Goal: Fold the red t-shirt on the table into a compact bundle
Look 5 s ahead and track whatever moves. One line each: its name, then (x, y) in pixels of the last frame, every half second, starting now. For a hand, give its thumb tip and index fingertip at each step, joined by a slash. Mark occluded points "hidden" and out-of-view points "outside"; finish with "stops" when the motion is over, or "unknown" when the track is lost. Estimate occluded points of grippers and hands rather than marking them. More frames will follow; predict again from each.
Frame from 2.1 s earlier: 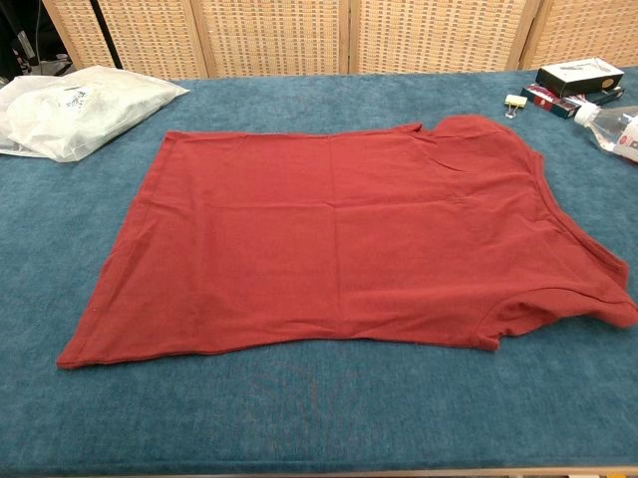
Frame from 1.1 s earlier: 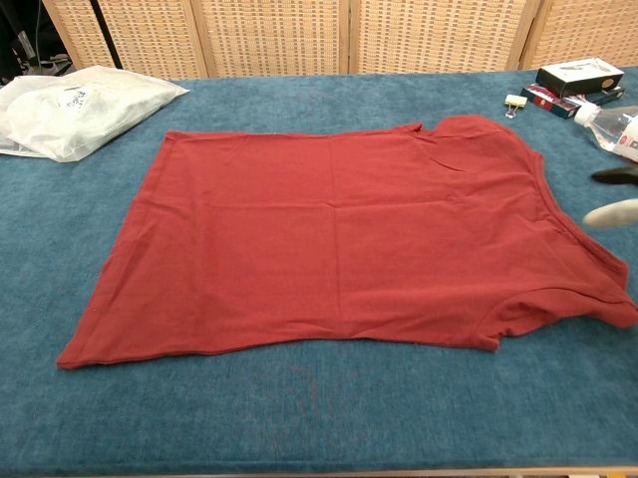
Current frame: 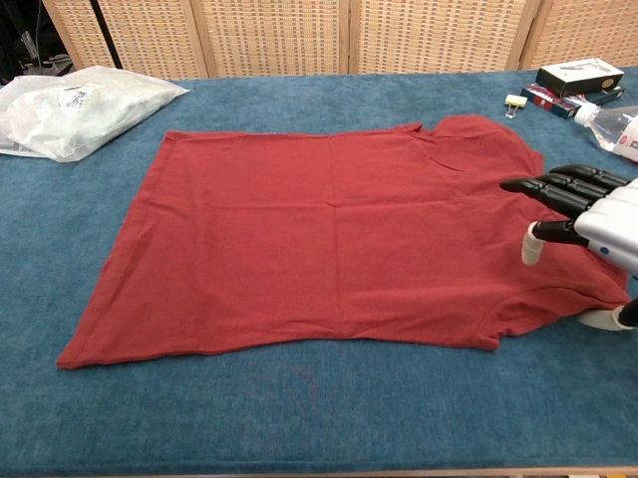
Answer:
left robot hand: outside outside outside (16, 348)/(67, 259) (56, 371)/(101, 284) (75, 364)/(114, 280) (82, 357)/(111, 294) (83, 350)/(103, 314) (84, 340)/(97, 326) (75, 318)/(93, 319) (70, 318)/(88, 320)
right robot hand: (580, 318)/(529, 263) (560, 282)/(547, 276) (558, 283)/(544, 277) (562, 277)/(548, 271) (566, 271)/(552, 266) (567, 269)/(553, 264) (568, 268)/(554, 263) stops

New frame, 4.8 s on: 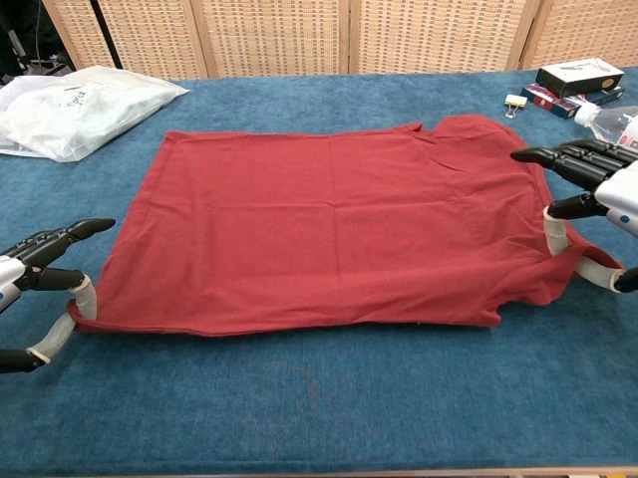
red t-shirt: (339, 232) (339, 235) (329, 252) (320, 301) (315, 343) (314, 366) (312, 358) (312, 323) (312, 303) (309, 295) (310, 287)
left robot hand: (74, 316)/(92, 319) (65, 321)/(83, 321) (26, 338)/(46, 342) (3, 391)/(7, 392) (0, 463)/(0, 463) outside (0, 438)/(0, 433) (8, 301)/(22, 307) (51, 237)/(68, 240) (81, 219)/(96, 221) (89, 215)/(103, 217)
right robot hand: (573, 261)/(560, 256) (570, 276)/(556, 271) (576, 307)/(561, 300) (599, 381)/(581, 373) (631, 462)/(628, 460) (636, 476)/(636, 476) (636, 407)/(635, 404) (587, 287)/(573, 279) (534, 236)/(521, 225) (508, 227)/(495, 216) (501, 213)/(488, 201)

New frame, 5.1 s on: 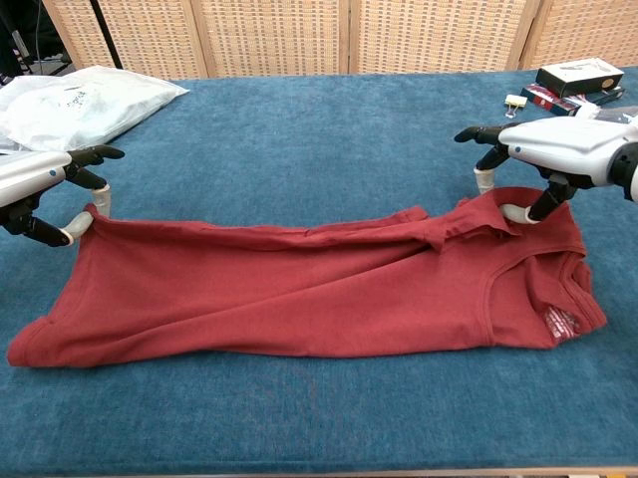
left robot hand: (90, 214)/(104, 216) (99, 231)/(131, 209) (91, 217)/(132, 168) (57, 173)/(98, 122) (29, 163)/(73, 114) (46, 200)/(91, 153) (72, 217)/(113, 177) (99, 226)/(130, 203) (114, 231)/(134, 215) (119, 229)/(127, 217) (117, 221)/(126, 210)
right robot hand: (500, 209)/(487, 197) (510, 210)/(498, 196) (514, 215)/(492, 197) (549, 211)/(499, 121) (636, 124)/(602, 28) outside outside outside outside outside outside

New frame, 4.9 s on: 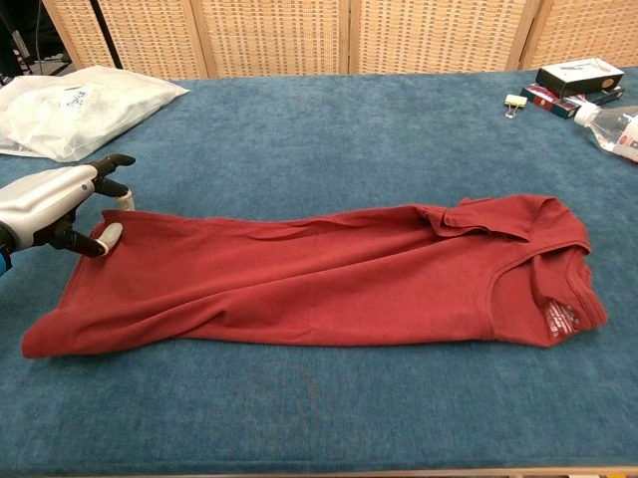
red t-shirt: (317, 278) (313, 275) (241, 253) (154, 228) (86, 211) (71, 208) (106, 211) (144, 211) (168, 216) (185, 221) (187, 222)
left robot hand: (120, 225)/(128, 214) (109, 205)/(119, 195) (44, 171)/(53, 162) outside outside outside outside (99, 99)/(110, 90) (171, 117)/(182, 108) (226, 137)/(237, 128) (255, 182)/(277, 109)

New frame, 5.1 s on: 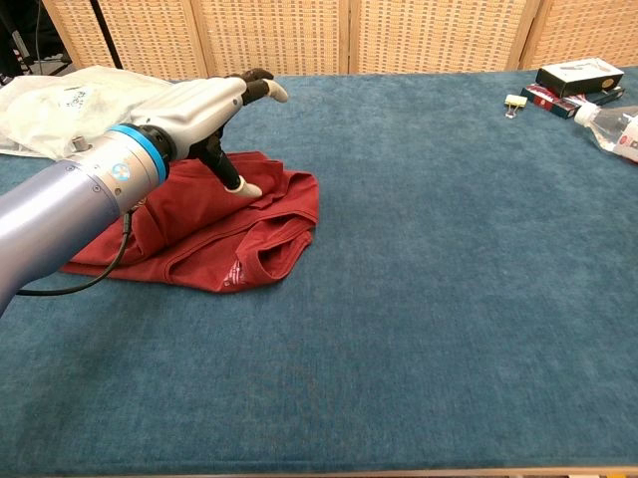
left robot hand: (260, 193)/(286, 100) (214, 174)/(242, 75) (111, 177)/(143, 94) (100, 183)/(129, 124) (117, 185)/(130, 160) (129, 180)/(143, 159) (136, 171)/(150, 163) (143, 164)/(155, 159) (162, 167)/(174, 166) (193, 197)/(206, 200) (213, 235)/(226, 241)

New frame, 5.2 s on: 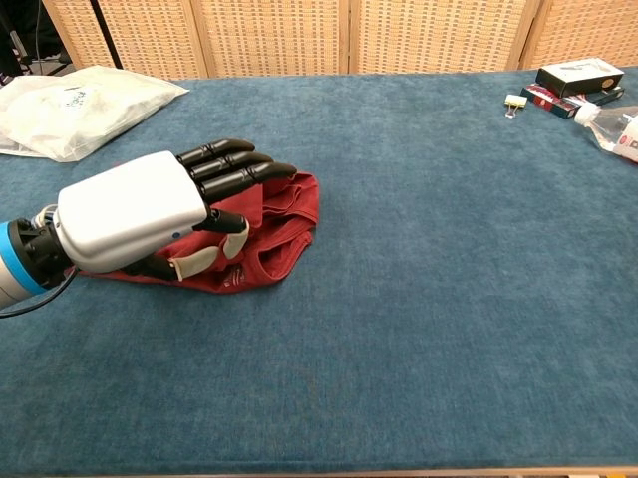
left robot hand: (217, 249)/(229, 256) (227, 276)/(251, 260) (221, 245)/(288, 156) (199, 183)/(243, 91) (185, 179)/(221, 99) (160, 179)/(191, 103) (141, 182)/(169, 111) (125, 184)/(152, 115) (117, 170)/(140, 94) (112, 134)/(128, 37) (12, 104)/(25, 0)

